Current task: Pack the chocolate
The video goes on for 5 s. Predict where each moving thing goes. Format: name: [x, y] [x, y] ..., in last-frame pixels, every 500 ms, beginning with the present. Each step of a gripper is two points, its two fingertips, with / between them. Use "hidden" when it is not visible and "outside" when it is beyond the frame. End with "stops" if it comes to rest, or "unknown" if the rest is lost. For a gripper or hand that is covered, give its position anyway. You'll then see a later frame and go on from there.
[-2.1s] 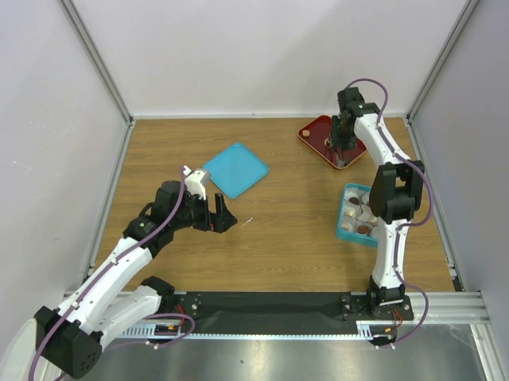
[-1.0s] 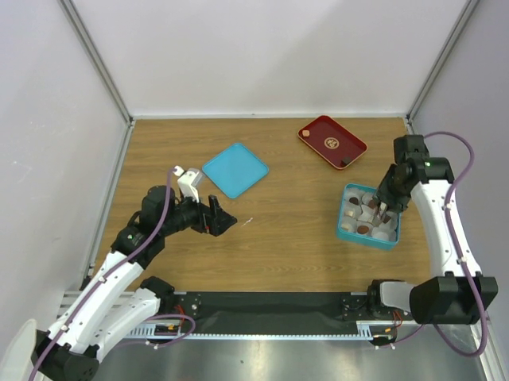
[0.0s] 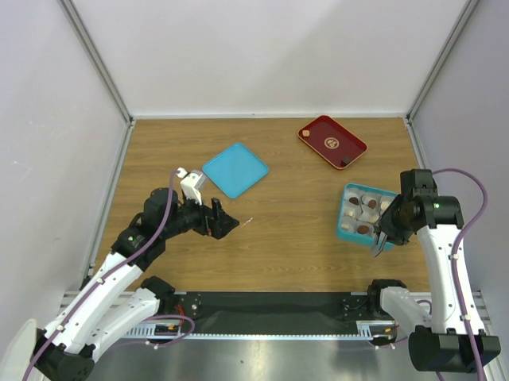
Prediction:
metal tongs: [381, 240] [381, 245] [380, 249] [380, 252] [381, 251] [381, 232] [353, 192] [302, 191] [298, 202] stops
robot's left gripper: [218, 213]/[238, 221] [218, 213]/[238, 221] [218, 213]/[239, 222] [219, 214]/[239, 223] [217, 215]/[238, 223] [217, 215]/[238, 224] [215, 212]/[237, 220] [204, 189]/[229, 193] [203, 188]/[229, 190] [198, 174]/[225, 176] [206, 171]/[232, 175]
robot's right gripper: [377, 231]/[385, 238] [375, 240]/[384, 246] [375, 242]/[383, 249] [379, 242]/[387, 250] [376, 241]/[385, 250] [382, 227]/[391, 236] [342, 172]/[352, 175] [297, 188]/[307, 188] [287, 203]/[304, 202] [286, 171]/[313, 171] [312, 146]/[334, 150]

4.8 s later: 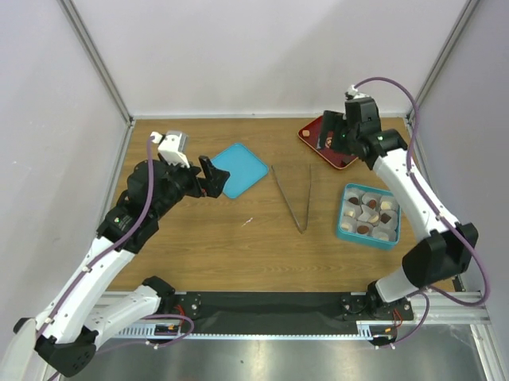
blue square lid: [235, 170] [235, 170] [235, 170] [236, 170] [236, 172] [237, 173] [253, 162] [261, 170] [267, 184] [278, 188] [281, 185]
robot's left gripper: [201, 168]/[228, 172] [202, 173]/[227, 172] [231, 167]/[247, 174] [242, 181]/[251, 187] [247, 186]/[254, 191] [250, 190]/[250, 190] [268, 161]/[268, 161] [264, 178]/[264, 178] [267, 190]/[267, 190] [276, 197]/[276, 197] [278, 194]/[278, 194]
robot's right gripper: [316, 143]/[342, 148] [267, 172]/[285, 170] [308, 173]/[329, 172] [318, 185]/[339, 184] [319, 184]/[341, 183] [314, 185]/[335, 184] [295, 144]/[308, 149] [306, 150]/[316, 131] [308, 176]/[307, 149] [301, 184]/[297, 157] [296, 178]/[294, 170]

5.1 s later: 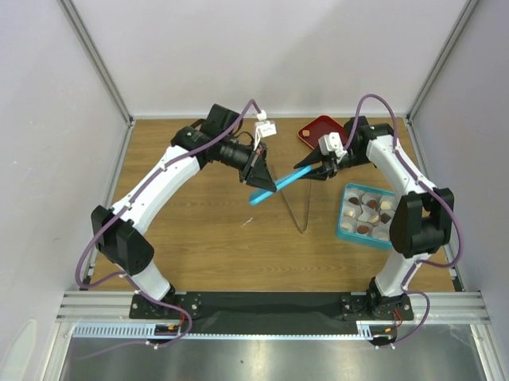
blue square lid: [281, 185] [279, 164] [278, 115] [310, 125] [342, 136] [368, 148] [357, 162] [347, 176] [343, 177] stops
robot's left gripper: [277, 190]/[277, 190] [260, 128]/[269, 133] [220, 102]/[235, 110] [219, 120]/[237, 141] [238, 134]/[251, 151] [284, 162]/[295, 172] [310, 166]/[318, 173] [316, 170]/[324, 175] [311, 163]/[320, 170] [314, 166]/[322, 171] [316, 176]/[322, 179]
robot's right gripper: [296, 177]/[294, 169] [299, 164]/[298, 162] [301, 116]/[300, 113] [283, 93]/[283, 90] [334, 86]/[335, 87] [385, 160]/[386, 161] [366, 170]/[367, 171] [362, 169]/[362, 170] stops

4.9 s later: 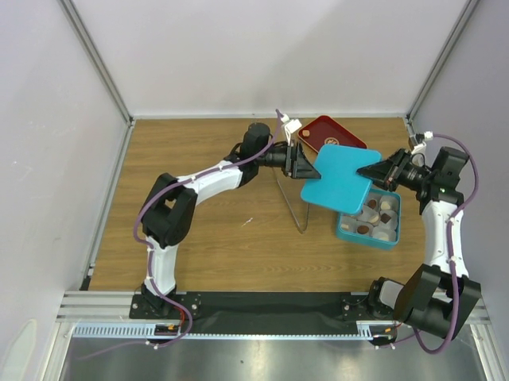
blue square lid: [340, 179] [356, 197] [363, 202] [366, 202] [369, 203] [371, 205] [372, 206] [372, 207] [372, 209] stops
robot's left gripper: [315, 174]/[321, 177] [329, 190]/[333, 192] [337, 197]/[342, 198] [341, 199]/[346, 200] [341, 201]/[348, 203] [342, 204]/[350, 207] [341, 205]/[349, 209] [341, 204]/[349, 208] [342, 204]/[351, 208] [342, 206]/[351, 210] [342, 209]/[350, 213]
robot's right gripper: [358, 170]/[358, 171] [369, 177]/[371, 182] [377, 183]/[379, 189] [380, 179]/[384, 186] [381, 181]/[385, 188] [383, 183]/[388, 191] [383, 183]/[387, 191] [386, 184]/[391, 194] [390, 182]/[396, 192] [399, 180]/[406, 191] [403, 174]/[411, 183]

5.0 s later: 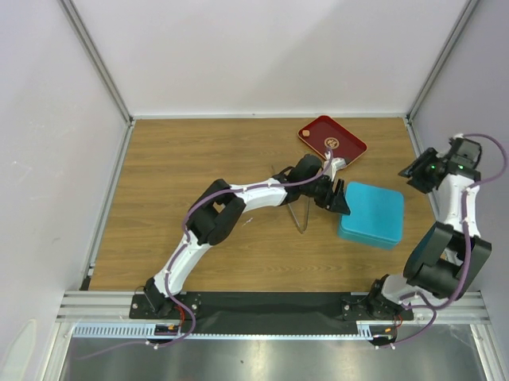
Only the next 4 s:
robot's left gripper: [341, 209]/[350, 213] [329, 201]/[339, 206] [308, 201]/[319, 205] [308, 201]/[319, 205] [307, 200]/[318, 204] [305, 200]/[316, 205] [269, 165]/[291, 178] [220, 184]/[245, 197] [211, 184]/[235, 197]
robot's right gripper: [400, 174]/[408, 181] [360, 192]/[360, 192] [346, 218]/[346, 218] [357, 212]/[357, 212] [365, 207]/[365, 207] [376, 183]/[376, 183] [322, 172]/[344, 181] [327, 193]/[351, 197] [327, 196]/[351, 198]

